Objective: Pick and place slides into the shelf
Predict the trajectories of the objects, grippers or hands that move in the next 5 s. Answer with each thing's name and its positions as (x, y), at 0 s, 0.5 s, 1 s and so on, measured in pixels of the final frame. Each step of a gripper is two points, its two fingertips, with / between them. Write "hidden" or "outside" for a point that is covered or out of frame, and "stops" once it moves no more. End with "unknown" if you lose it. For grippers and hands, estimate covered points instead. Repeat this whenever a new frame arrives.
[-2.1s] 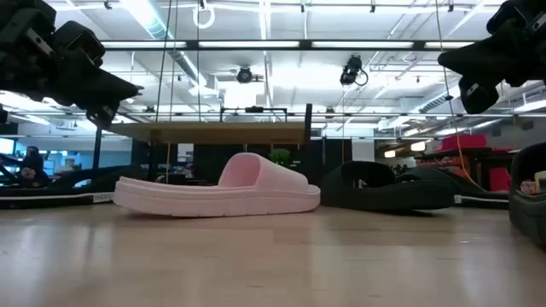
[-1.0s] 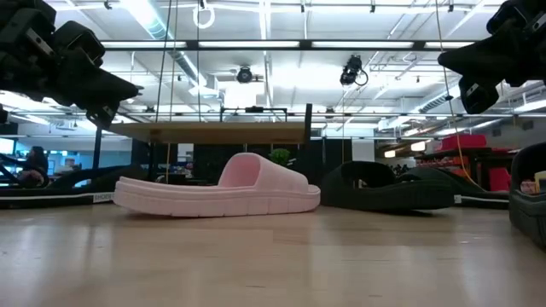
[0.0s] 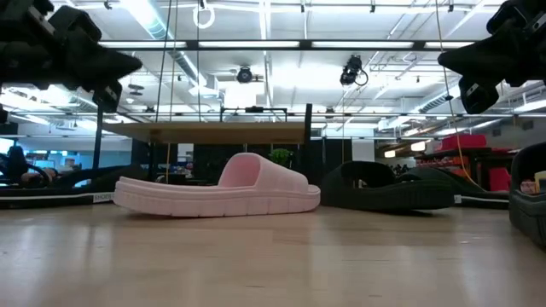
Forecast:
black slide sandal: (387, 188) (387, 188) (387, 188) (387, 188) (387, 188) (382, 181) (374, 170) (365, 159) (322, 113) (278, 67) (279, 96)
pink slide sandal: (217, 188) (217, 188) (217, 188) (217, 188) (217, 188) (216, 188) (214, 188) (212, 188) (206, 188) (200, 188) (200, 188)
robot's left gripper: (138, 59)/(137, 57) (121, 2)/outside (127, 17)/(126, 15) (127, 17)/(126, 15) (127, 30)/(125, 28) (123, 55)/(121, 53) (122, 56)/(121, 54) (122, 56)/(121, 54) (126, 33)/(125, 32) (126, 1)/outside (126, 1)/outside
robot's right gripper: (440, 58)/(439, 59) (439, 44)/(438, 45) outside (375, 27)/(372, 30) (360, 155)/(353, 151) (352, 171)/(346, 161) (351, 173)/(349, 170) (343, 142)/(343, 142) (293, 17)/(293, 17) (277, 52)/(278, 52) (281, 91)/(282, 91)

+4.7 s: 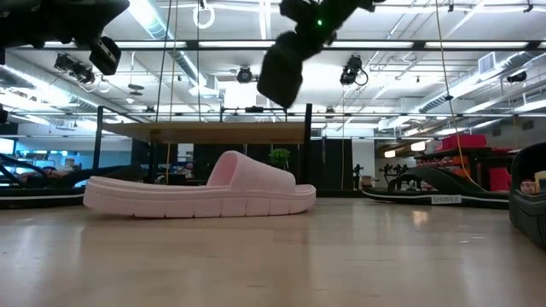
black slide sandal: (281, 77) (278, 108) (290, 108) (294, 111) stops
wooden shelf with black frame: (205, 148) (207, 149) (215, 149) (221, 150) stops
robot's left gripper: (126, 1)/outside (126, 0)/outside (126, 2)/(126, 1) (127, 2)/outside (127, 2)/outside (127, 2)/outside (127, 17)/(126, 16) stops
robot's right gripper: (283, 67)/(283, 67) (282, 103)/(283, 102) (292, 98)/(292, 97) (297, 105)/(298, 103) (294, 107)/(297, 100) (283, 80)/(288, 73) (347, 57)/(351, 63) (544, 90)/(538, 94) outside (536, 158)/(528, 151) (522, 169)/(517, 158)

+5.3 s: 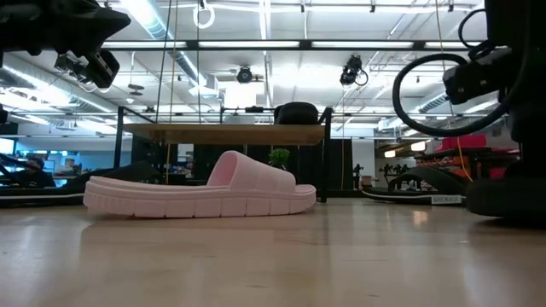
black slide sandal: (527, 193) (402, 120) (276, 47) (254, 62) (257, 99) (259, 109) (260, 111) stops
robot's left gripper: (127, 19)/(126, 16) (127, 18)/(126, 16) outside outside outside (126, 3)/outside (126, 1)/outside (126, 4)/(125, 3) (119, 28)/(117, 25) (122, 5)/(120, 2) outside
robot's right gripper: (530, 173)/(528, 168) (370, 46)/(370, 46) (263, 4)/(263, 4) (247, 57)/(247, 57) (246, 96)/(246, 96) (255, 107)/(256, 106) (266, 106)/(267, 103) (282, 84)/(283, 83) (262, 60)/(262, 63) (232, 73)/(231, 80) (202, 128)/(206, 133)

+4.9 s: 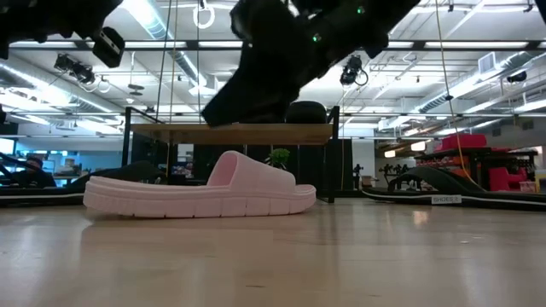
pink slide sandal: (200, 188) (229, 191) (285, 189) (285, 189) (326, 191) (342, 190) (349, 190) (331, 155) (302, 96) (273, 37) (246, 37)
robot's left gripper: outside (127, 1)/outside (126, 10)/(125, 8) (126, 9)/(125, 8) (126, 10)/(125, 9) (126, 10)/(125, 9) (126, 11)/(124, 8) (127, 11)/(124, 8) (126, 10)/(125, 9) (126, 10)/(125, 8) outside
robot's right gripper: (202, 113)/(206, 122) (242, 171)/(244, 165) (330, 117)/(323, 117) (263, 95)/(263, 102) (352, 179)/(349, 179) (369, 111)/(368, 113) (343, 146)/(341, 140) (356, 159)/(354, 152) (363, 167)/(363, 162) (280, 48)/(280, 48) outside

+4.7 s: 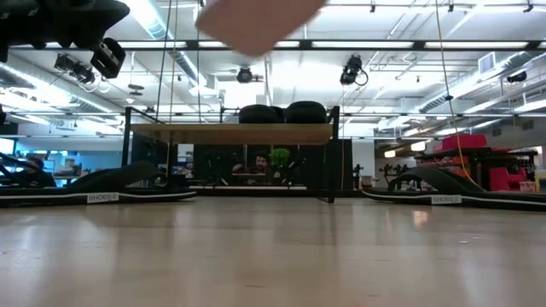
pink slide sandal: (261, 14) (236, 52) (217, 85) (221, 97) (224, 106) (222, 108) (221, 109) stops
robot's left gripper: (126, 7)/(125, 5) outside outside outside outside outside outside outside (129, 2)/outside outside outside
robot's right gripper: outside (236, 25)/(236, 25) (230, 79)/(231, 79) (233, 90)/(234, 89) (230, 94)/(233, 90) (224, 92)/(230, 87) (225, 94)/(230, 89) (229, 101)/(235, 97) (246, 45)/(251, 44) (260, 34)/(264, 36) (271, 65)/(273, 65)

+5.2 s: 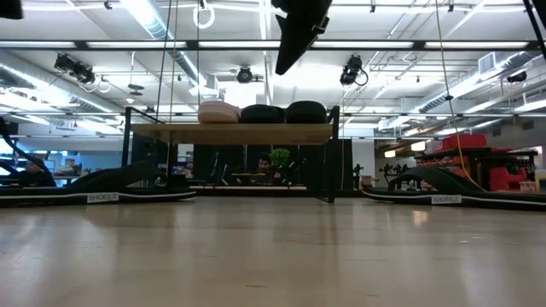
pink slide sandal: hidden hidden hidden hidden hidden hidden hidden hidden (147, 49) (158, 65) (172, 84)
robot's left gripper: outside outside outside outside outside outside outside outside (131, 47)/(130, 47) (205, 29)/(205, 29) (191, 67)/(191, 68)
robot's right gripper: (278, 73)/(281, 72) (292, 94)/(293, 92) (292, 94)/(292, 92) (292, 94)/(292, 91) (291, 93)/(292, 91) (291, 93)/(291, 91) (291, 93)/(291, 91) (327, 98)/(325, 95) (372, 74)/(366, 72) (424, 45)/(418, 44) (431, 26)/(426, 26)

